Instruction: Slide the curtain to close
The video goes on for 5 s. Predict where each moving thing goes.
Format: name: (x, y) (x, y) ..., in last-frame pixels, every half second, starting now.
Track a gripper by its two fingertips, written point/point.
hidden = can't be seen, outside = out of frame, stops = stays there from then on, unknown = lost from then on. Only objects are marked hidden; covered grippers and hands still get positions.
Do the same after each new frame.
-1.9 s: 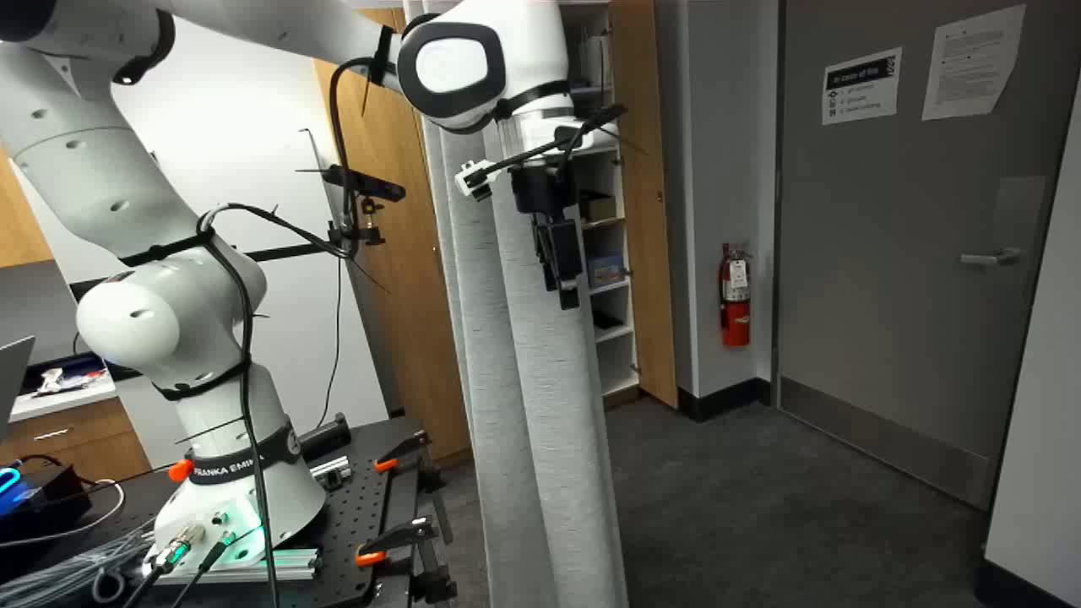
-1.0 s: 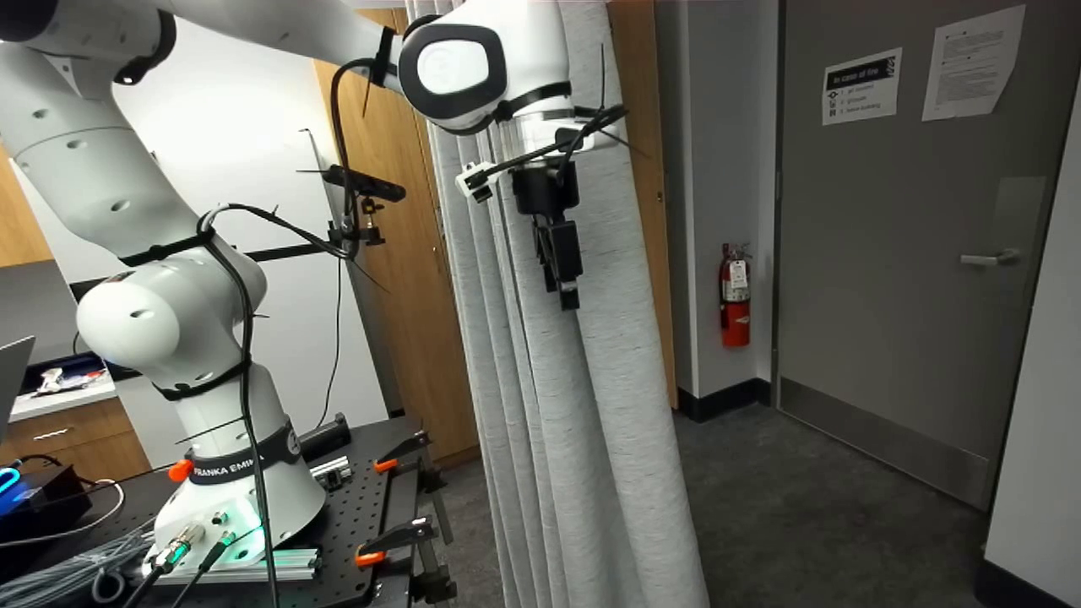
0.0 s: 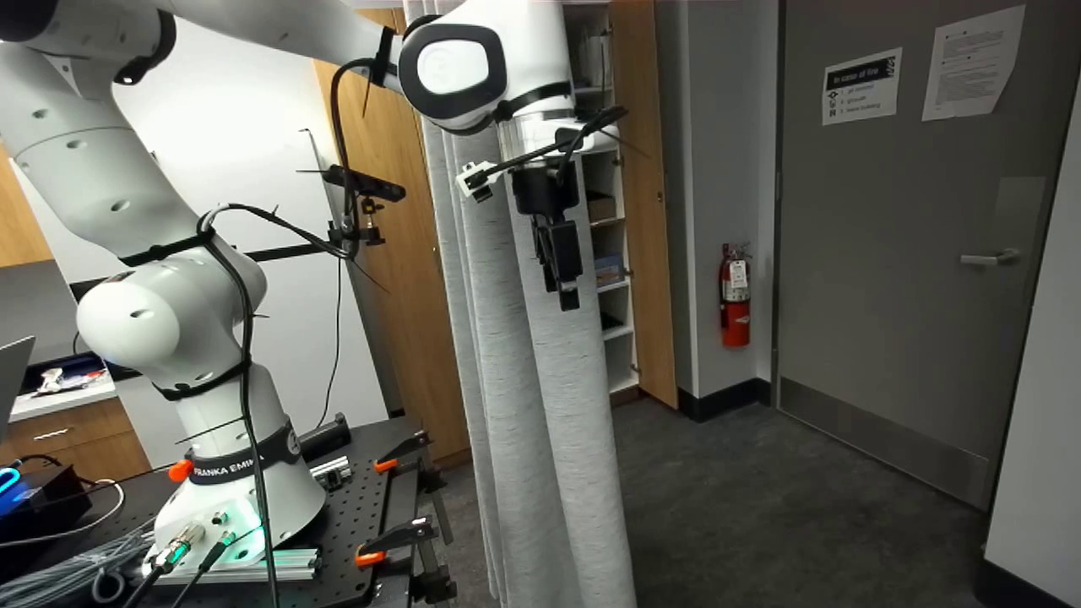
gripper: (570, 308)/(555, 292) (570, 308)/(555, 292) (570, 308)/(555, 292) (570, 308)/(555, 292) (570, 308)/(555, 292) (572, 306)/(554, 292) (573, 294)/(547, 286) (581, 275)/(548, 273) (576, 264)/(540, 265) (573, 263)/(533, 263) (573, 262)/(531, 263)

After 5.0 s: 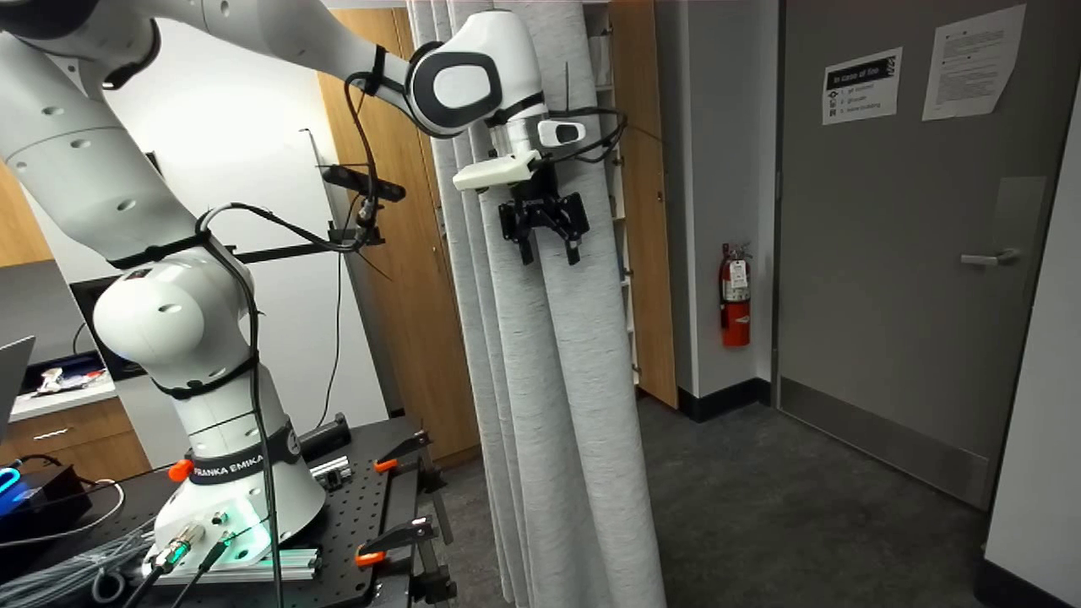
gripper: (573, 262)/(531, 263) (571, 264)/(529, 262) (569, 246)/(532, 240) (566, 236)/(531, 229) (552, 238)/(518, 228) (571, 221)/(537, 217) (577, 194)/(545, 197) (577, 155)/(546, 164) (572, 126)/(542, 139) (565, 106)/(535, 124) (555, 88)/(525, 110)

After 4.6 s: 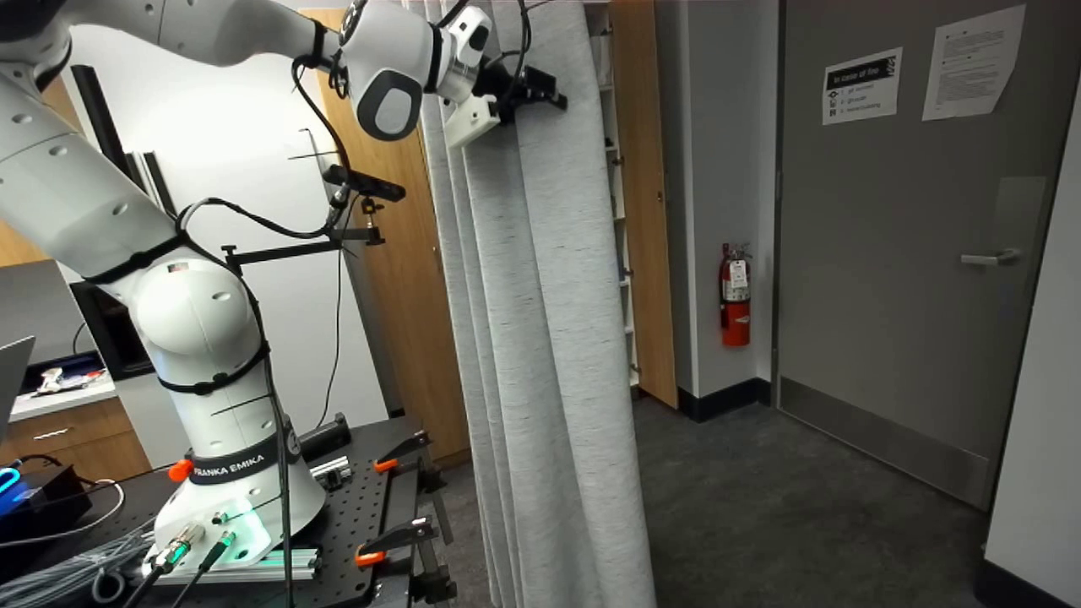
grey curtain: (535, 304) (535, 304) (535, 304) (541, 304) (549, 304) (565, 303) (624, 301) (711, 303) (715, 302) (684, 300) (725, 297)
gripper: (563, 103)/(533, 121) (553, 86)/(524, 108) (549, 88)/(532, 101) (552, 90)/(551, 90) (579, 68)/(578, 68) outside/(633, 1) outside outside outside outside outside

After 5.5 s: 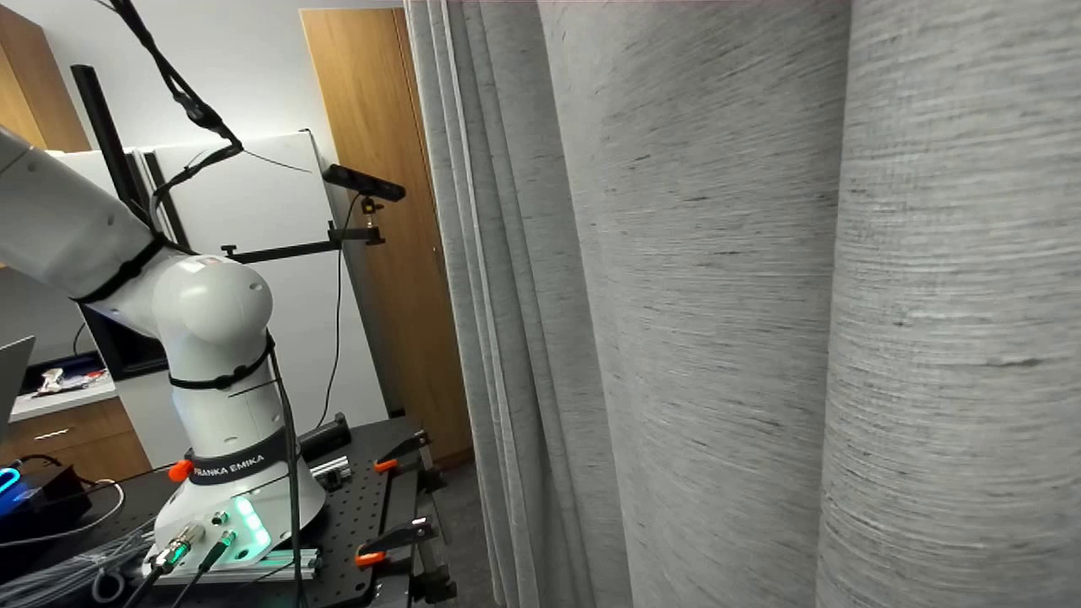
grey curtain: (765, 301) (714, 301) (653, 301) (626, 301) (623, 301) (616, 301) stops
gripper: outside outside outside outside outside outside (769, 10)/outside (721, 47)/(670, 36) (647, 101)/(615, 91) (596, 130)/(572, 121) (554, 147)/(533, 138)

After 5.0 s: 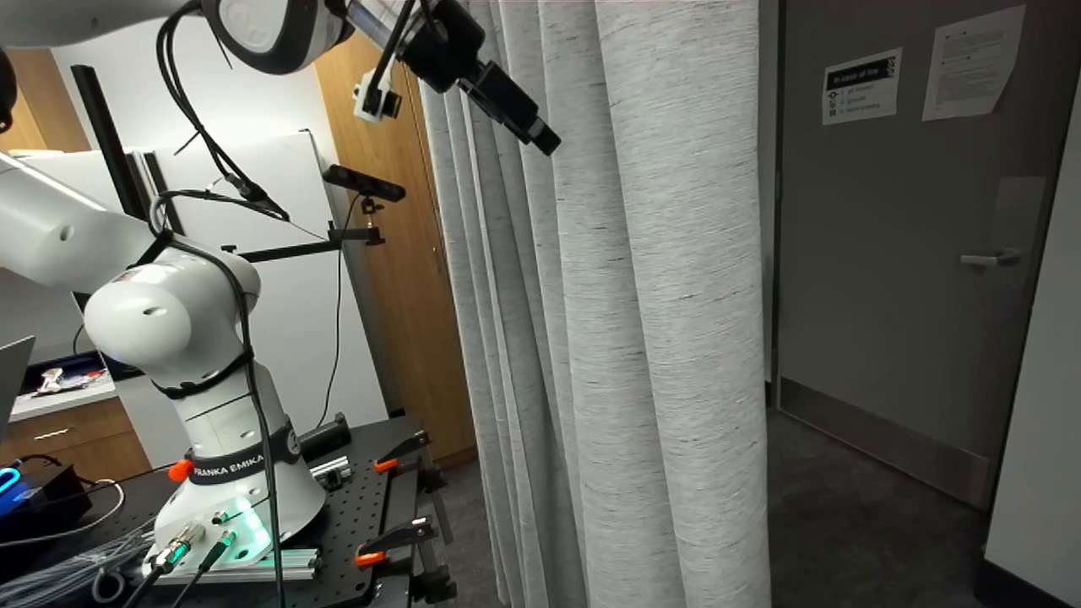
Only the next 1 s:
gripper: (554, 147)/(533, 138) (537, 161)/(517, 152) (537, 161)/(517, 152)

